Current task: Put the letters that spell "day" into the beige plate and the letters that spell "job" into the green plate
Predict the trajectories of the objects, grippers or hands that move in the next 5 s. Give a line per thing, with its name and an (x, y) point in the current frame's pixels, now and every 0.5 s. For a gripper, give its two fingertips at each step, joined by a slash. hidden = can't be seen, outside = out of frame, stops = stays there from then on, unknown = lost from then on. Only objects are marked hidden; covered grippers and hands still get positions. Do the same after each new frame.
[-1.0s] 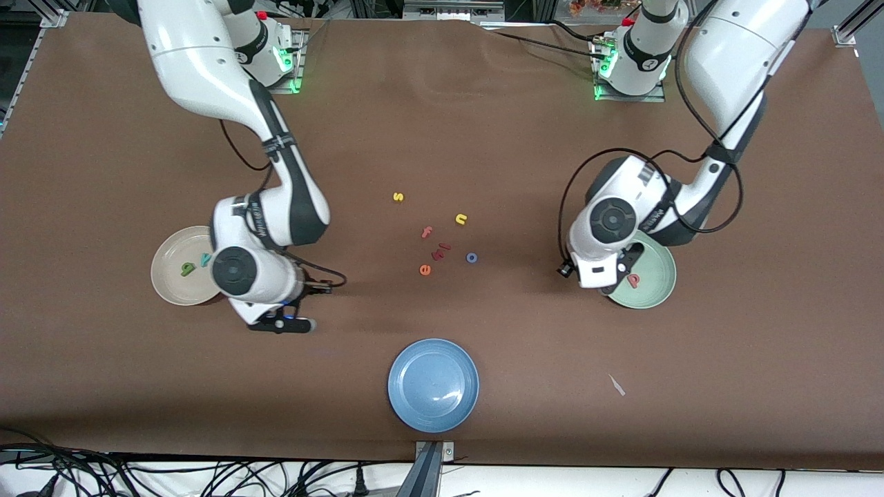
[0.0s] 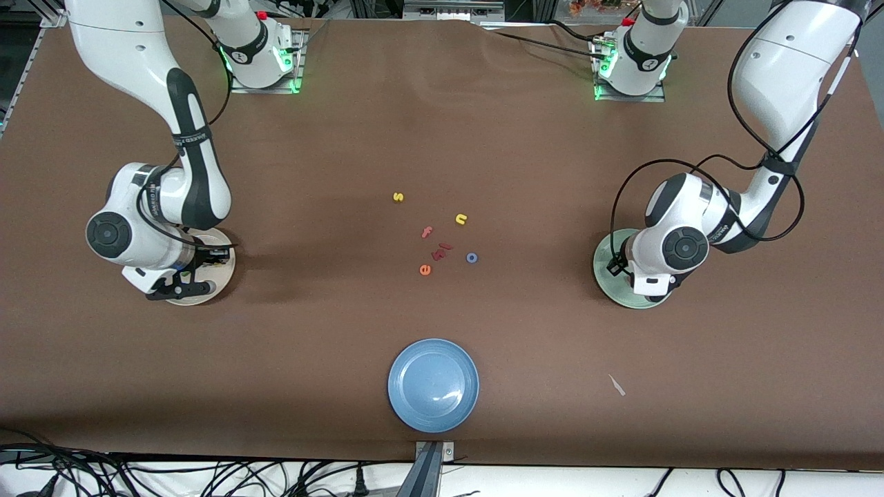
robot's left gripper: (618, 255)/(622, 252) (614, 257)/(618, 254) (600, 259)/(624, 241) (528, 236)/(564, 217) (462, 236)/(497, 225) (461, 249)/(484, 242) (462, 259)/(485, 253) (466, 258)/(481, 255) (472, 264)/(482, 262) (523, 280)/(534, 279) (612, 285)/(624, 286)
robot's right gripper: (211, 261)/(223, 260) (194, 259)/(221, 256) (201, 251)/(240, 248) (230, 232)/(273, 233) (180, 193)/(228, 195) (109, 178)/(159, 181) (100, 182)/(151, 181) stops

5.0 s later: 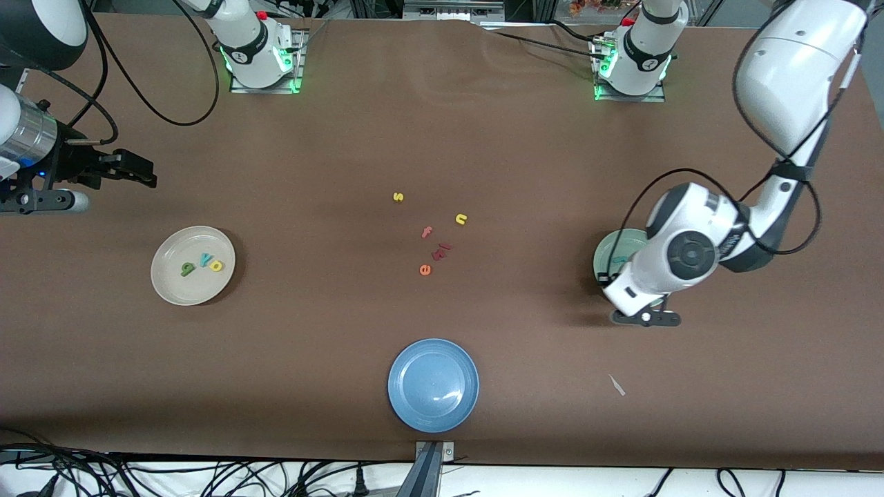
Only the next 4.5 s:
robot's left gripper: (612, 285)/(624, 286) (640, 256)/(651, 257) (633, 250)/(651, 251) (647, 247)/(693, 253) (670, 236)/(722, 243) (706, 215)/(763, 220) (713, 188)/(770, 192) (727, 175)/(785, 180) (723, 170)/(779, 174) (731, 170)/(789, 174)

